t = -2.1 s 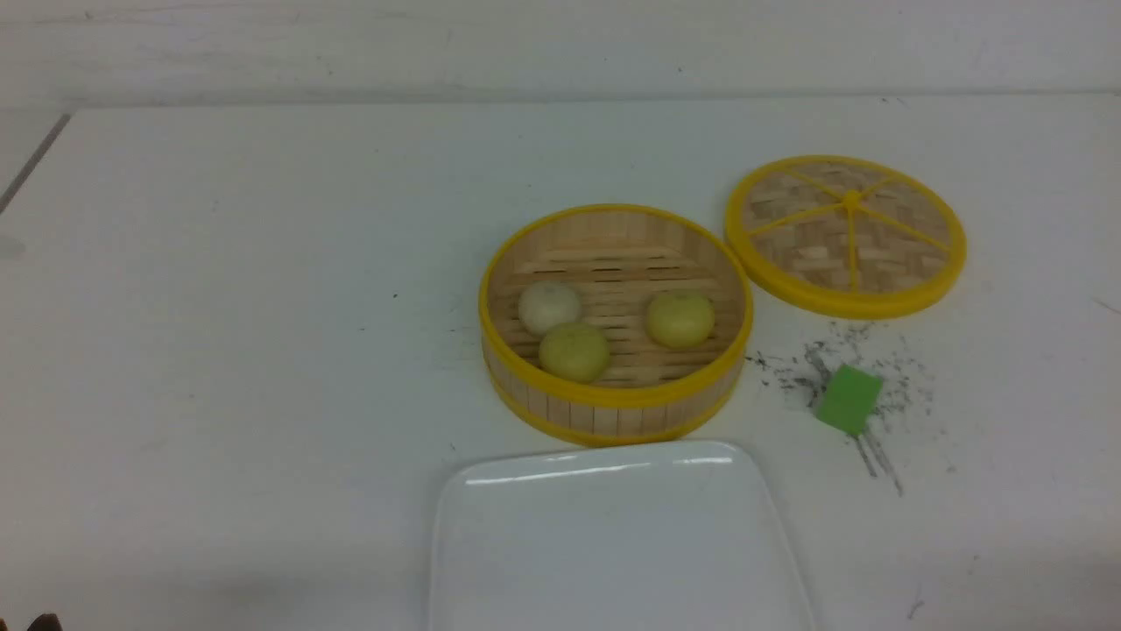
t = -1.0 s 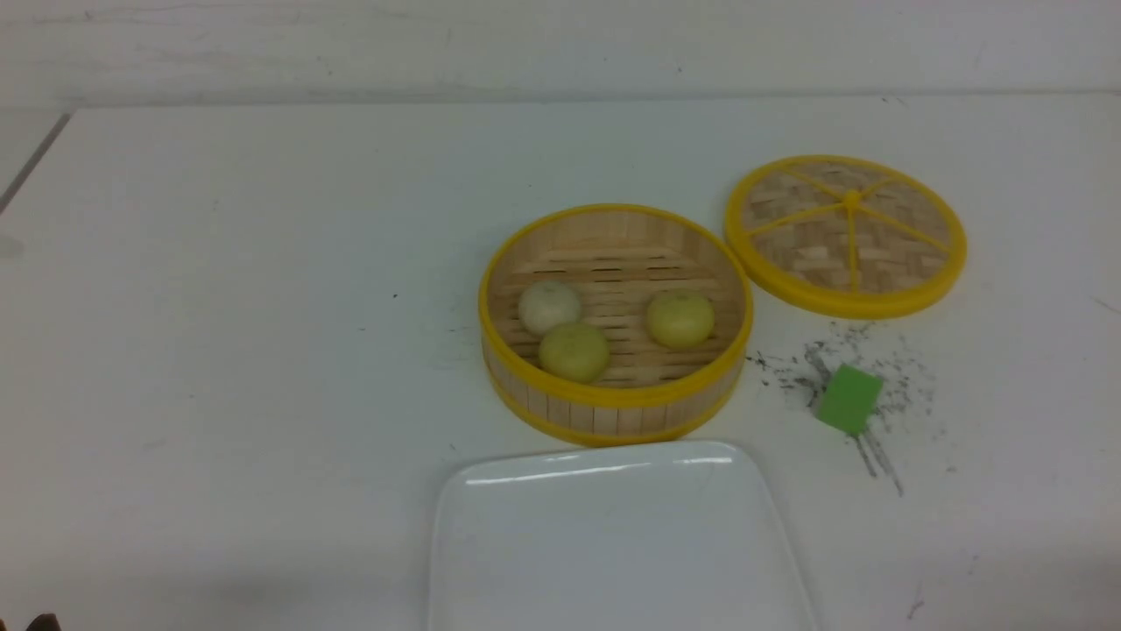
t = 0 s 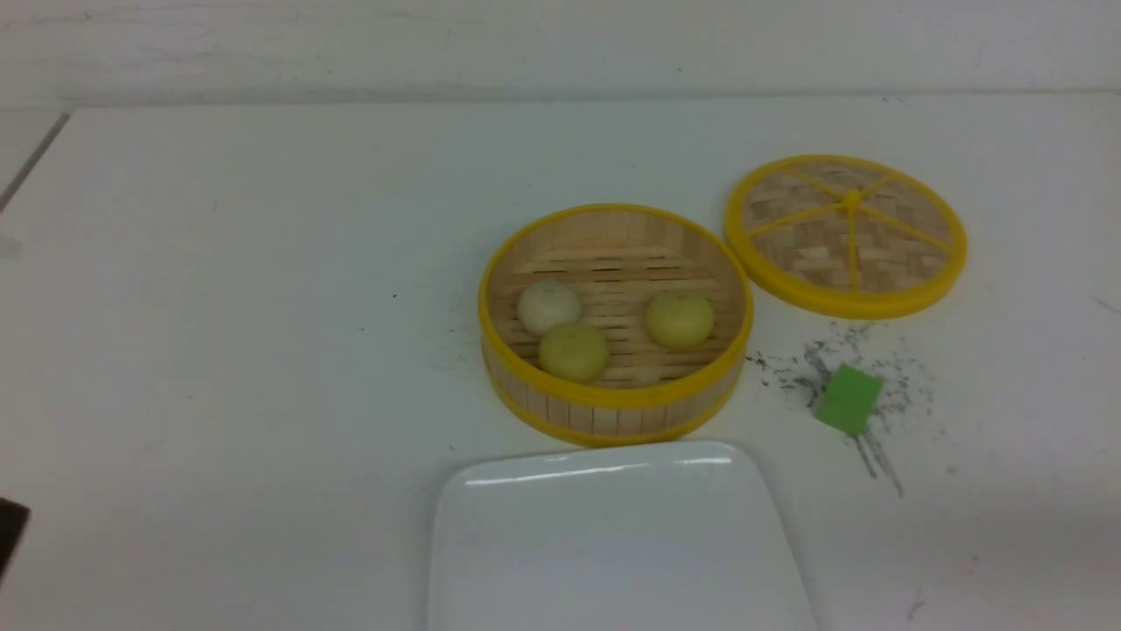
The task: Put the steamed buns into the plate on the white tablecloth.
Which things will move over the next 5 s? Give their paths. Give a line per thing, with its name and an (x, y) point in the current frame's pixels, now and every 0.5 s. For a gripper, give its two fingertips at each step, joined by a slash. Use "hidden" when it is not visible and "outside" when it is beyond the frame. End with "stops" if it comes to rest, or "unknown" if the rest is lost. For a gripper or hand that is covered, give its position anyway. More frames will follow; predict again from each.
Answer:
yellow steamed bun: (680, 319) (680, 319) (680, 319) (681, 318) (700, 307) (731, 448) (686, 595) stops
yellow steamed bun: (575, 352) (575, 352) (575, 352) (575, 352) (575, 352) (575, 352) (575, 352) (575, 352) (575, 352) (575, 352) (546, 253)
robot's left gripper: (4, 531)/(10, 519) outside (224, 599)/(233, 596) (209, 605)/(256, 587) (209, 604)/(256, 586) (209, 613)/(256, 595) (208, 591)/(254, 573) (212, 578)/(219, 576) (383, 406)/(398, 403) (551, 307)/(613, 309) (577, 350)/(586, 351)
robot's right gripper: outside (1030, 516)/(1034, 517) (733, 345)/(754, 344) (645, 286)/(699, 268) (670, 282)/(674, 280) (685, 459)/(697, 453) (614, 552)/(676, 510) (970, 424)/(970, 423) outside outside outside

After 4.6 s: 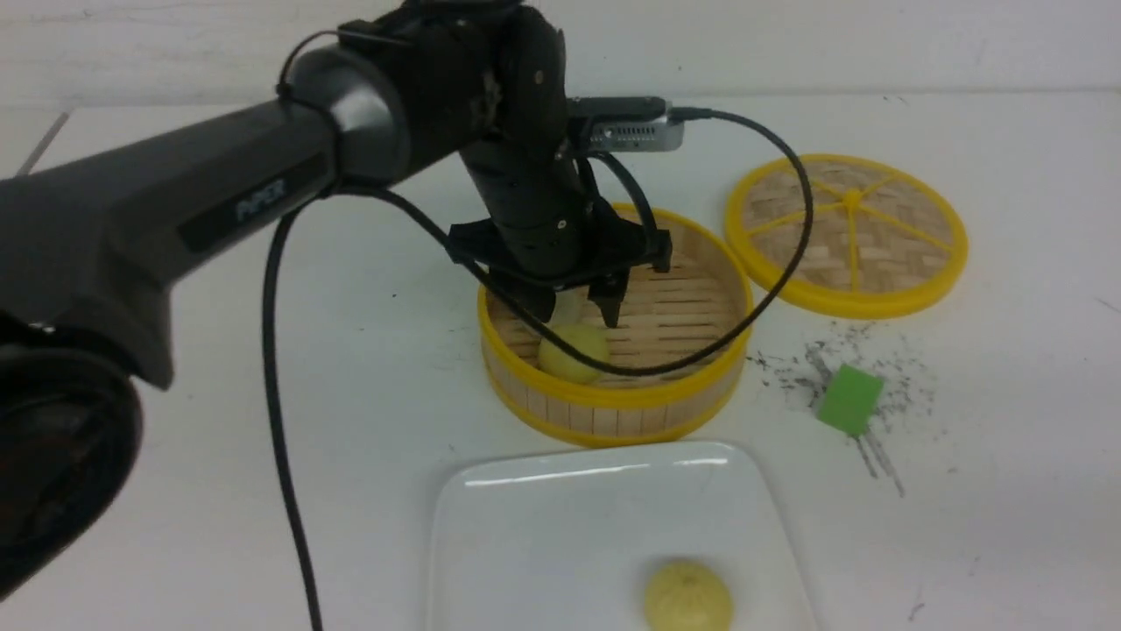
yellow steamed bun: (575, 352) (539, 228) (506, 203) (493, 510) (531, 535) (554, 550) (554, 550) (554, 550) (554, 550) hidden (554, 550)
white steamed bun: (550, 308) (550, 308) (550, 308) (550, 308) (550, 308) (550, 311) (539, 257) (539, 336) (562, 582) hidden (562, 629)
robot's left gripper: (555, 312)/(614, 317) (583, 331)/(586, 331) (493, 152)/(496, 152) (499, 506)/(513, 507) (525, 422)/(596, 426) (520, 247)/(584, 259) (556, 301)/(564, 302) (511, 139)/(516, 139) outside outside (530, 532)/(592, 549)

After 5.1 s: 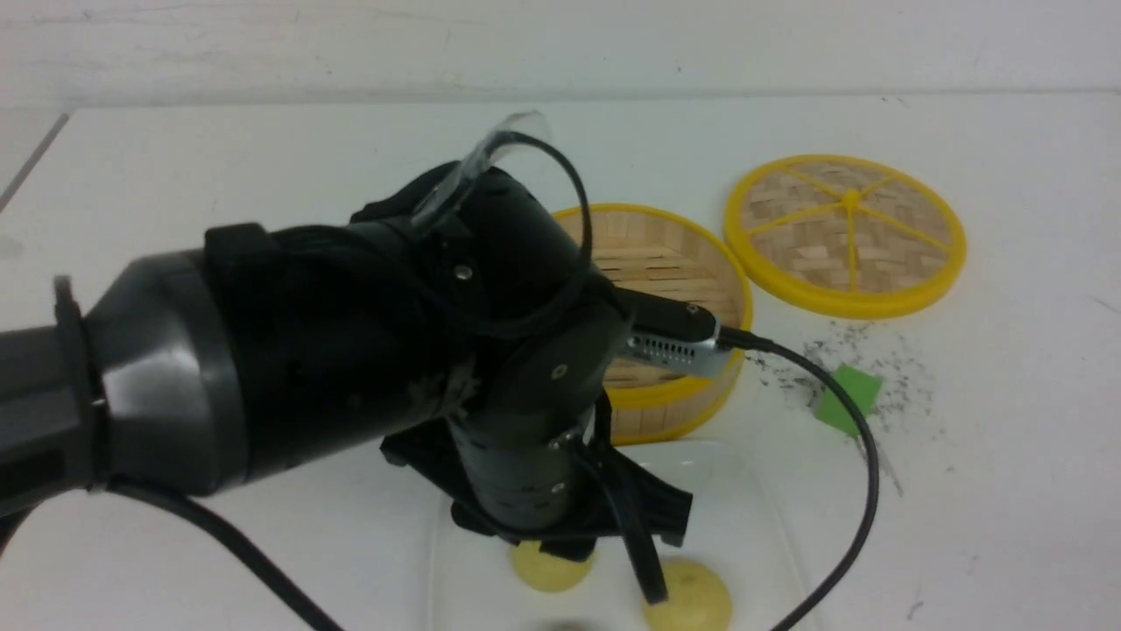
robot's left gripper: (526, 524)/(570, 537) (538, 525)/(539, 525) (540, 527)/(540, 527) (541, 526)/(544, 527) (552, 517)/(556, 518) (548, 511)/(554, 513) (541, 494)/(547, 496) (486, 421)/(489, 422) (166, 424)/(170, 426) (173, 617)/(177, 618) (403, 518)/(406, 520)

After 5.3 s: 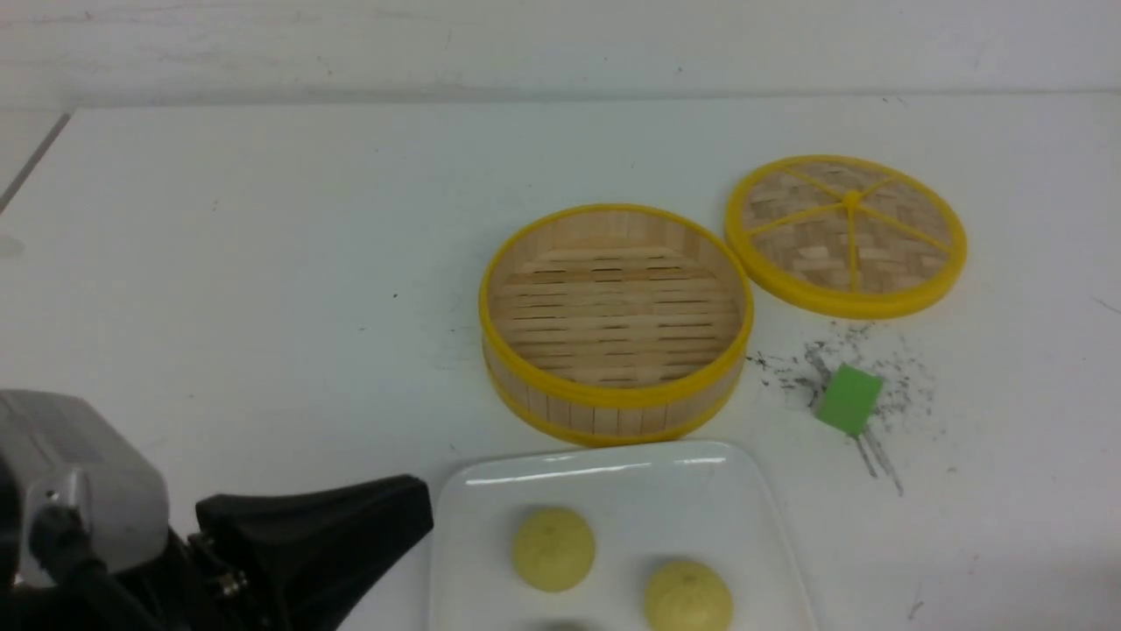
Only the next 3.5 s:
robot's left gripper: (415, 503)/(418, 505) (374, 521)/(379, 524) (96, 570)/(106, 571) outside outside stops

